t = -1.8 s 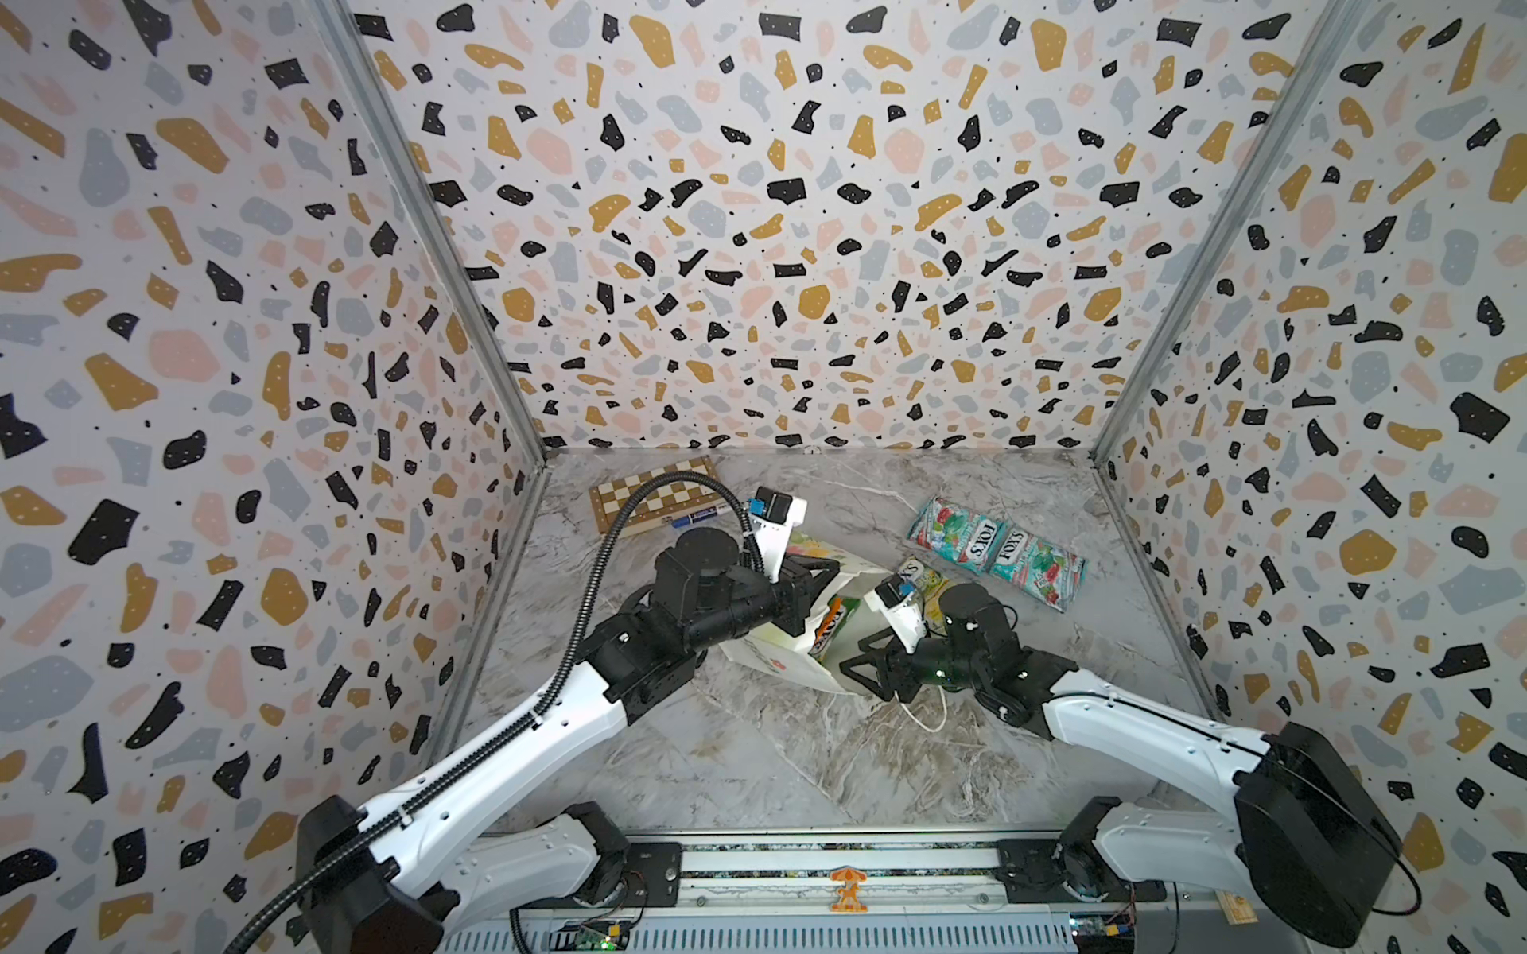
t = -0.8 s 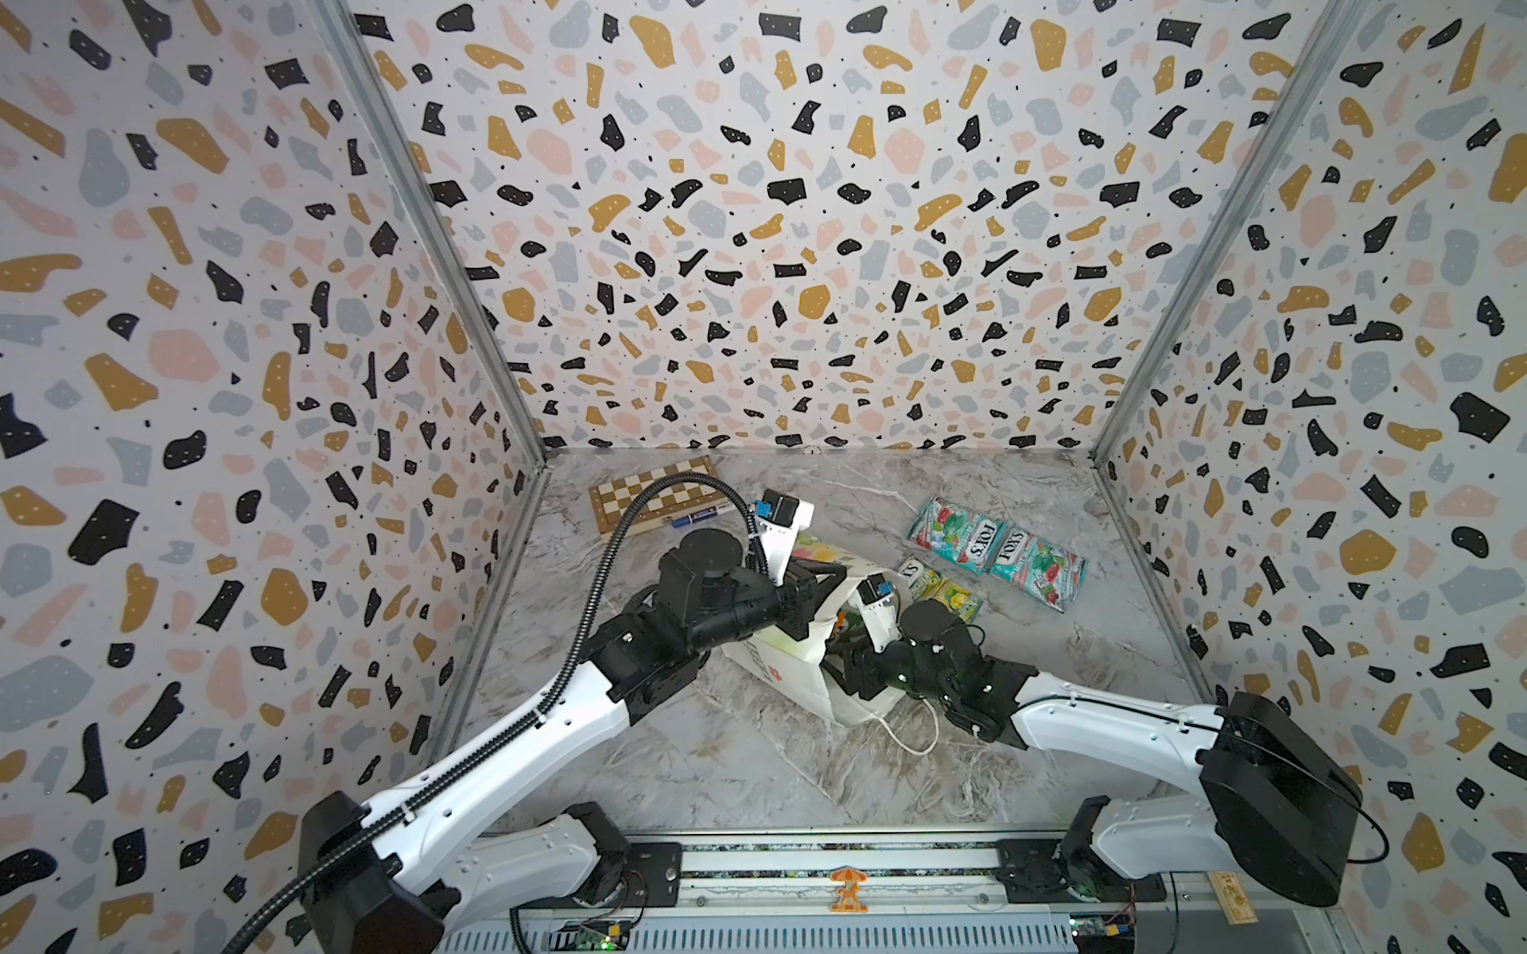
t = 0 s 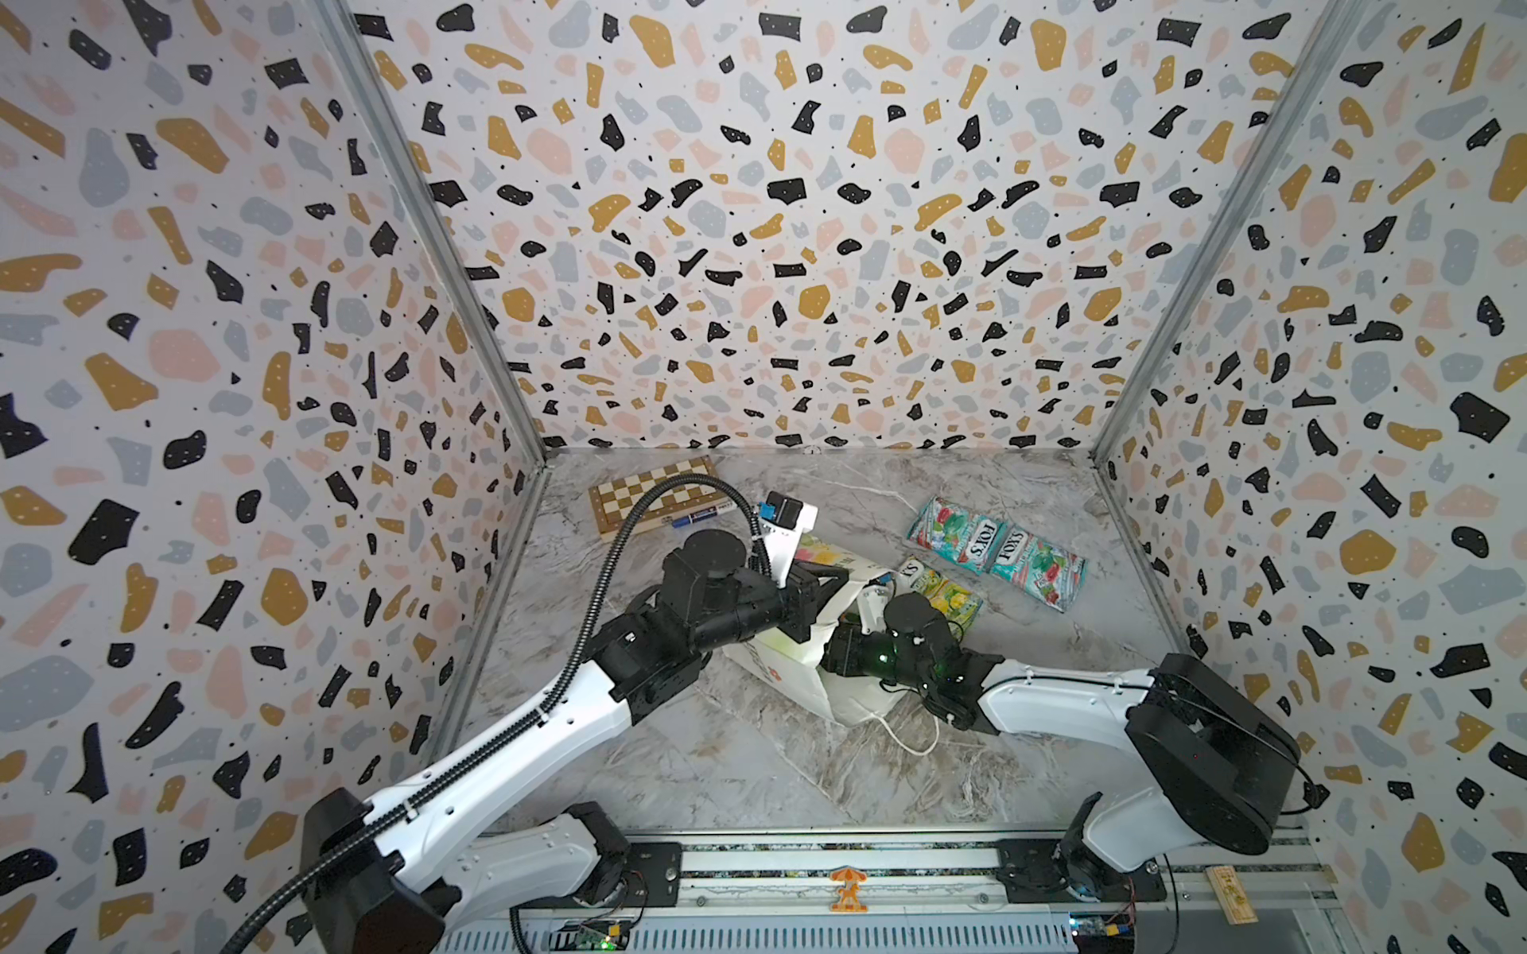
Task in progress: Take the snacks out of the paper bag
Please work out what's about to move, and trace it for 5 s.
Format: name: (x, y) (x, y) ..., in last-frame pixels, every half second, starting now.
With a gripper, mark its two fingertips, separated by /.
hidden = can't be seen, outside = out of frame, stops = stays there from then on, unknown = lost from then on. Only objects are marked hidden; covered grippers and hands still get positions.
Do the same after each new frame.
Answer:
green-yellow Fox's candy packet: hidden hidden hidden hidden (849, 639) (880, 631) (952, 612) (1001, 608) (1015, 625) (1008, 635) (1009, 641)
robot's right gripper: (799, 634)/(814, 636) (792, 624)/(808, 629) (794, 622)/(795, 622) (812, 623)/(812, 623) (846, 627)/(846, 627) (898, 626)/(898, 625) (971, 603)/(971, 603) (1015, 589)/(1016, 589) (1031, 608)/(1031, 608) (1013, 624)/(1013, 625) (1010, 626)/(1034, 634)

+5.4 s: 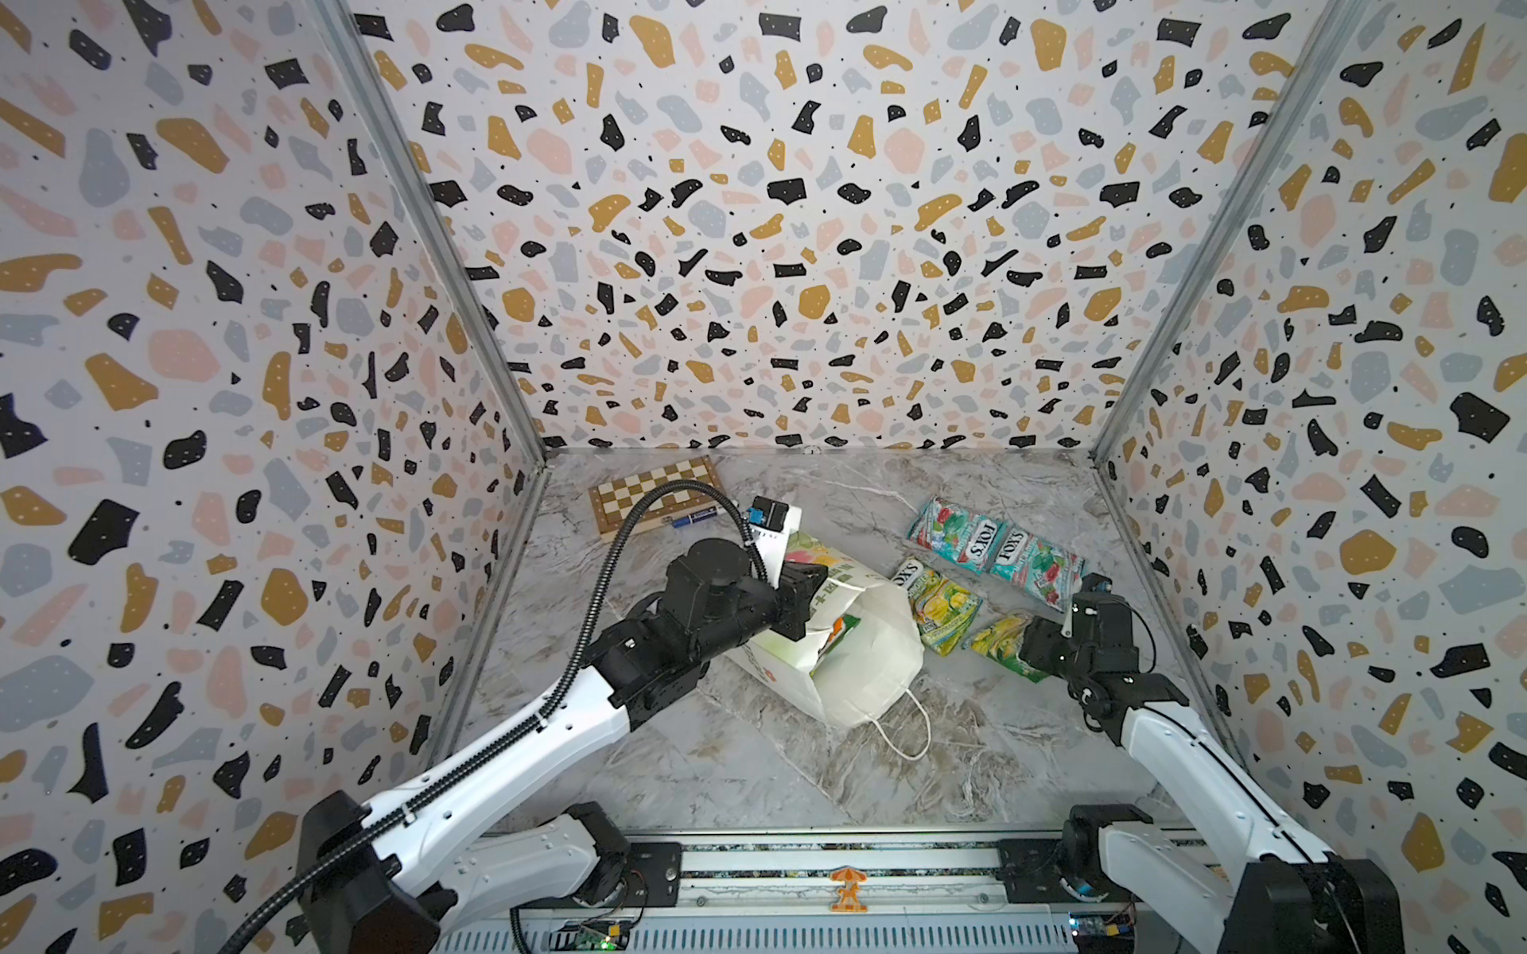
robot's right gripper: (1029, 626)/(1067, 642) (1047, 616)/(1089, 636) (1048, 601)/(1091, 621) (938, 606)/(960, 598) (858, 682)/(869, 661) (826, 700)/(842, 682) (815, 656)/(831, 650) (806, 639)/(822, 640) (795, 629)/(809, 632) (792, 630)/(793, 630) (812, 625)/(812, 625)

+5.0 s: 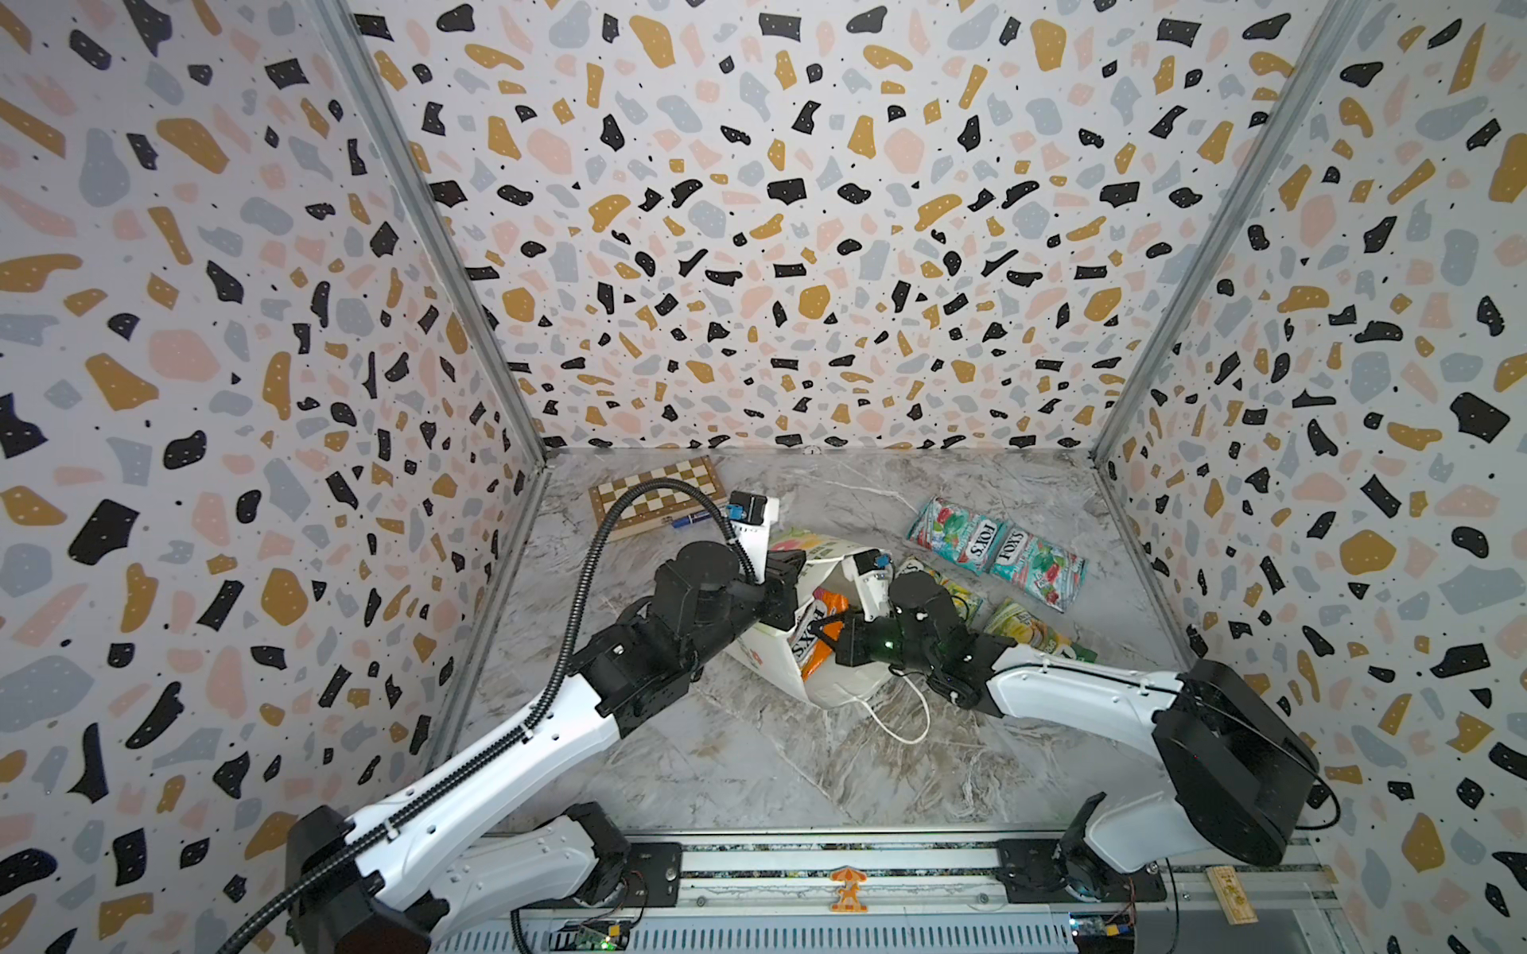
orange Fox's candy packet: (818, 630) (843, 617) (883, 597) (946, 581) (957, 608) (944, 639) (912, 669) (895, 685) (895, 689) stops
robot's left gripper: (802, 555)/(803, 555) (793, 549)/(795, 550) (776, 541)/(777, 541) (770, 539)/(772, 539) (769, 541)/(770, 542) (769, 542)/(770, 542) (767, 542)/(768, 542) (767, 542)/(768, 542) (768, 542)/(769, 542) (784, 547)/(786, 547) (809, 554)/(810, 554)
robot's right gripper: (812, 625)/(812, 625) (843, 618)/(843, 617) (877, 613)/(878, 613) (951, 580)/(951, 580) (984, 588)/(985, 588) (930, 657)/(930, 657) (900, 680)/(900, 680) (905, 680)/(907, 680) (913, 685)/(941, 681) (929, 647)/(961, 642) (872, 660)/(890, 638)

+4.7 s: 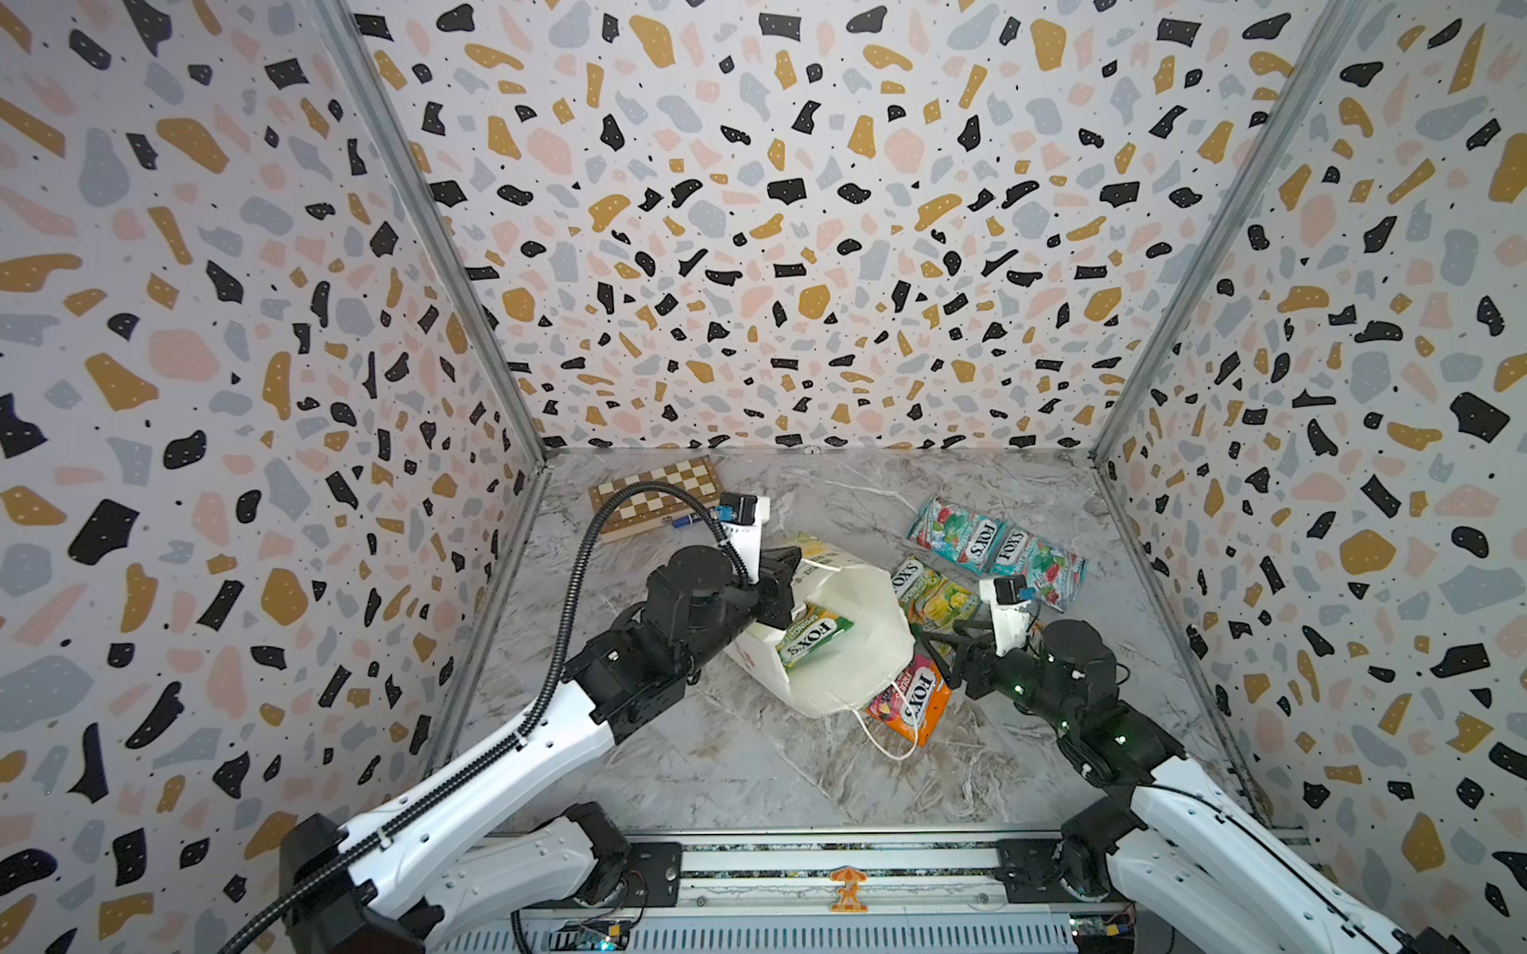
white paper bag: (802, 620) (802, 622) (801, 622) (799, 622) (795, 615) (787, 609) (778, 605) (769, 600) (756, 595) (746, 601) (745, 607)
green-yellow Fox's candy packet: (804, 632) (804, 632) (804, 632) (804, 632) (800, 629) (794, 627) (787, 626) (787, 619) (796, 613) (834, 612) (910, 611)
robot's right gripper: (921, 638)/(950, 627) (842, 684)/(857, 657) (809, 684)/(830, 666) (801, 654)/(826, 650) (797, 637)/(822, 639) (797, 628)/(798, 628) (796, 615)/(797, 615) (797, 612)/(797, 612) (808, 607)/(808, 607) (847, 614)/(848, 614) (910, 606)/(911, 606)

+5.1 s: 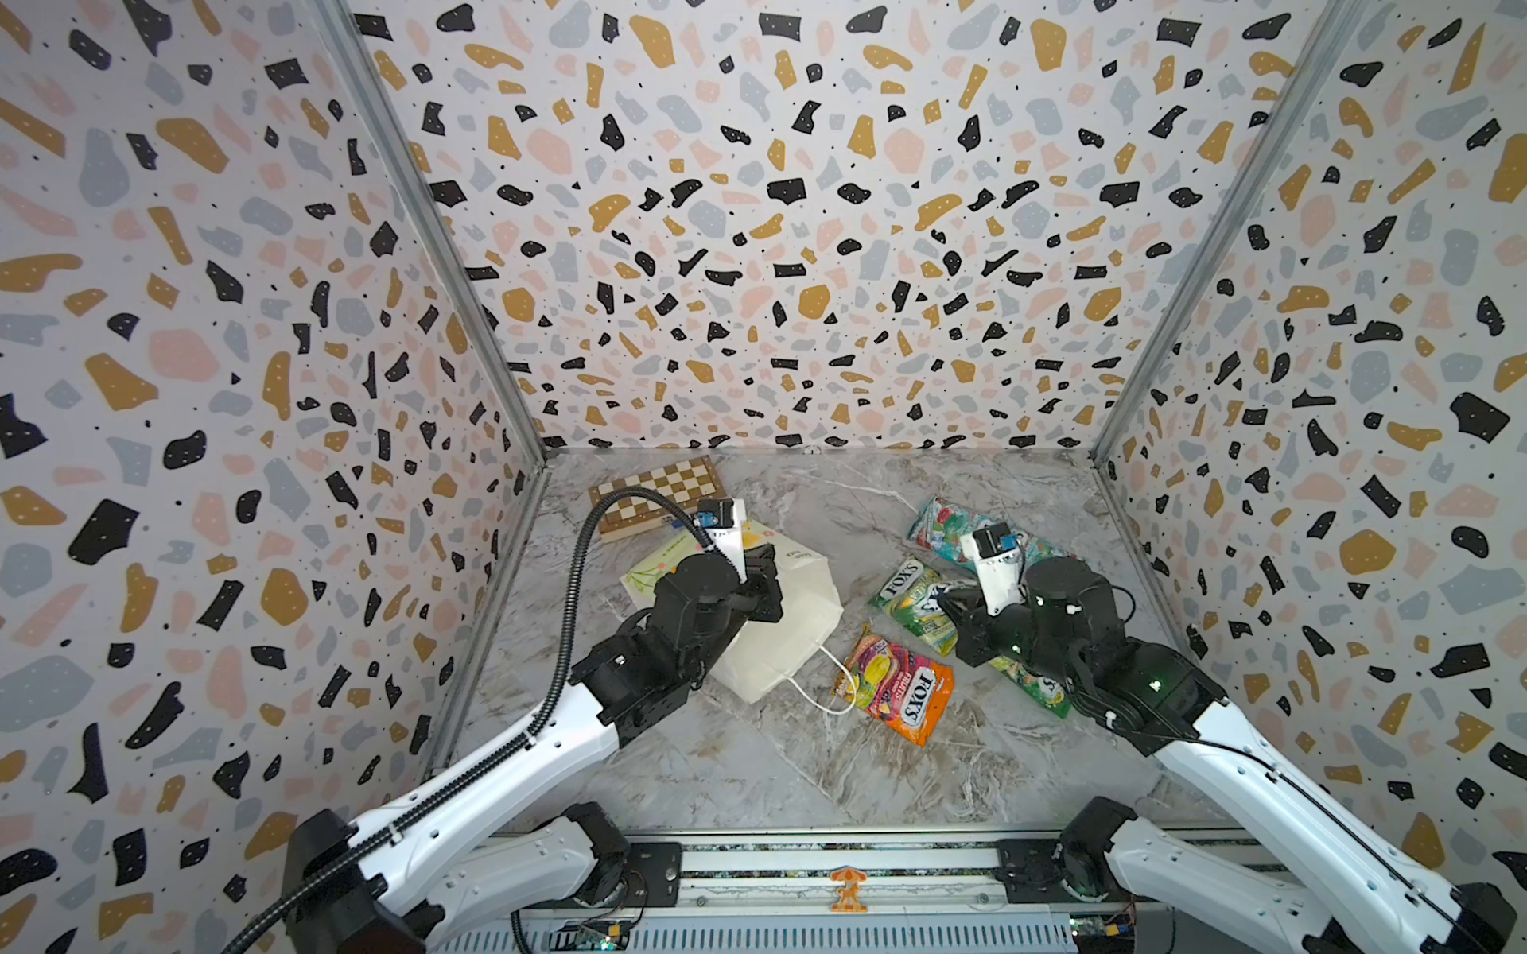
white paper bag: (744, 608) (744, 608) (744, 608) (744, 608) (744, 608) (753, 606) (794, 596) (859, 568) (849, 546) (837, 532) (818, 529)
green-yellow Fox's candy packet: (931, 611) (962, 642) (978, 696) (986, 718) (993, 749) stops
robot's left gripper: (771, 549)/(773, 549) (770, 549)/(772, 549) (770, 549)/(772, 549) (770, 549)/(772, 549) (770, 549)/(772, 549) (770, 543)/(771, 544) (796, 493)/(798, 493) (841, 469)/(842, 469) (819, 447)/(819, 447) (779, 446)/(779, 446) (744, 443)/(768, 434)
robot's right gripper: (937, 602)/(937, 602) (970, 645)/(971, 645) (988, 690)/(988, 690) (993, 701)/(1017, 709) (1028, 678)/(1061, 696) (1004, 650)/(1040, 664) (1007, 635)/(1042, 649) stops

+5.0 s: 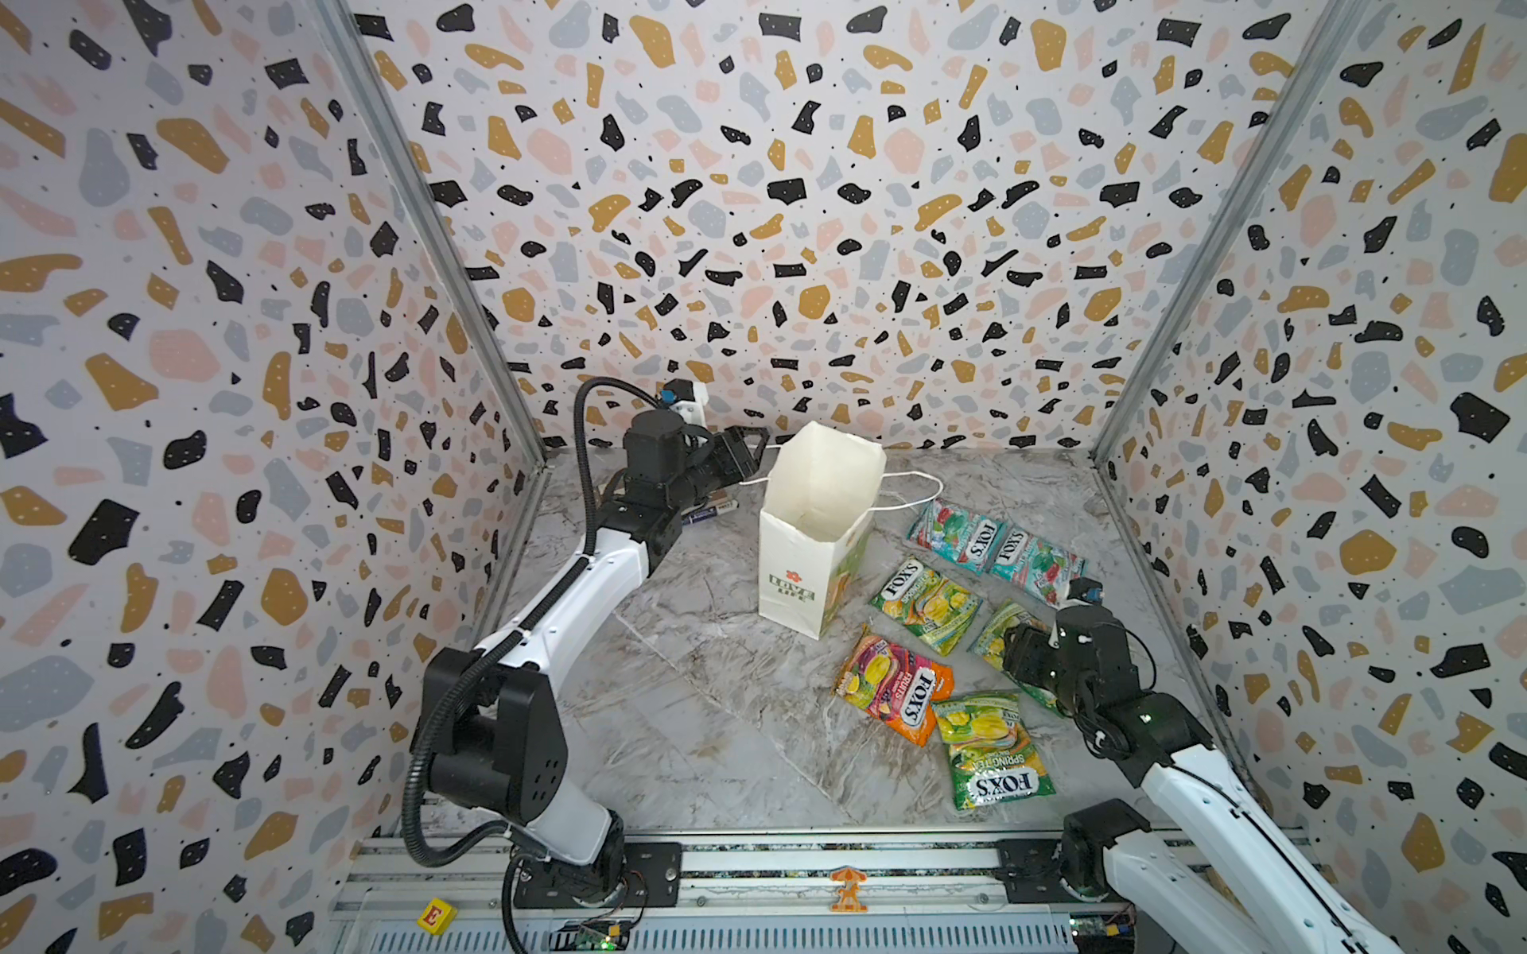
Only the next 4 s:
robot's left gripper: (744, 443)/(768, 434) (672, 437)/(733, 429) (576, 494)/(647, 474) (559, 572)/(625, 549) (555, 600)/(619, 578) (558, 598)/(621, 579) (574, 604)/(637, 592) stops
robot's right gripper: (1008, 631)/(1043, 645) (1006, 625)/(1041, 638) (1017, 579)/(1055, 591) (1033, 560)/(1075, 572) (1034, 569)/(1078, 581) (1043, 575)/(1088, 588) (1030, 579)/(1077, 589) (1011, 582)/(1070, 588) (1011, 581)/(1071, 587)

